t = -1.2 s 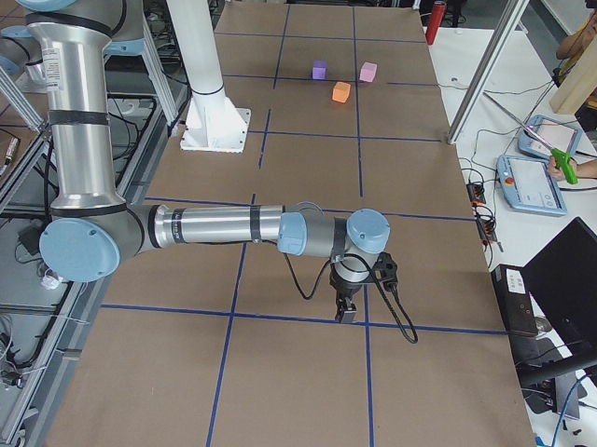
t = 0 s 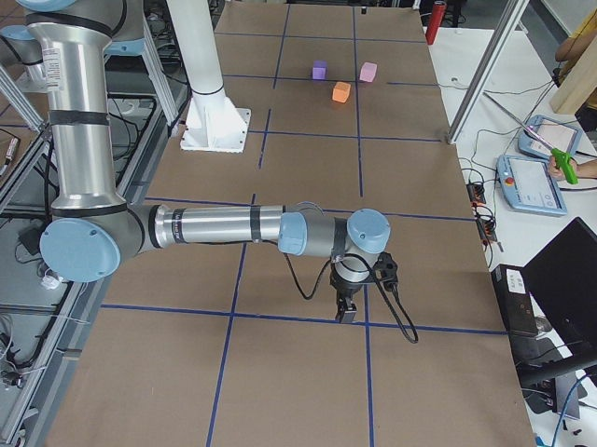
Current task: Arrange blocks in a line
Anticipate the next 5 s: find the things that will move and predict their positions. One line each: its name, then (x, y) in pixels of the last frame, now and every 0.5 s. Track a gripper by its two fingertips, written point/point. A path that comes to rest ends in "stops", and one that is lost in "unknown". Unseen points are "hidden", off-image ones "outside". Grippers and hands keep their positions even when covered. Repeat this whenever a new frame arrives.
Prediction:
orange block: (341, 92) (341, 92) (341, 92) (341, 92) (341, 92) (341, 92) (342, 92) (348, 77) (355, 54) (355, 45) (351, 50)
right gripper: (364, 14)/(364, 8) (359, 47)/(360, 41) (355, 71)/(356, 64) (350, 80)/(351, 73) (346, 89)/(347, 82) (344, 95)/(344, 87) (345, 94)/(345, 87) (351, 79)/(351, 72) (358, 56)/(358, 49) (358, 46)/(358, 40) (355, 51)/(355, 45)

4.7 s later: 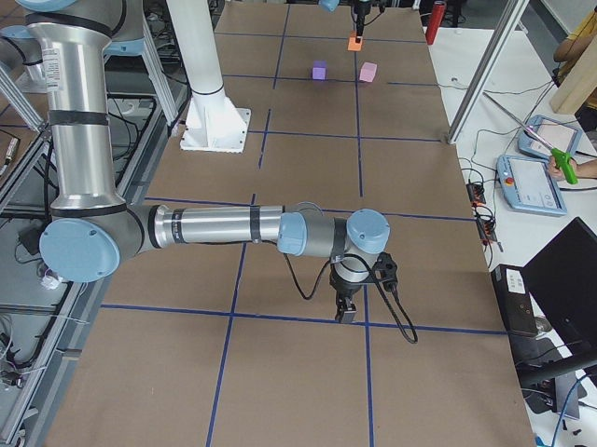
orange block: (354, 41) (349, 55) (344, 68) stops
right gripper: (358, 43)/(358, 36) (352, 57)/(353, 51) (347, 69)/(348, 63) (345, 70)/(346, 63) (349, 63)/(350, 57) (352, 59)/(353, 52) outside outside outside outside outside

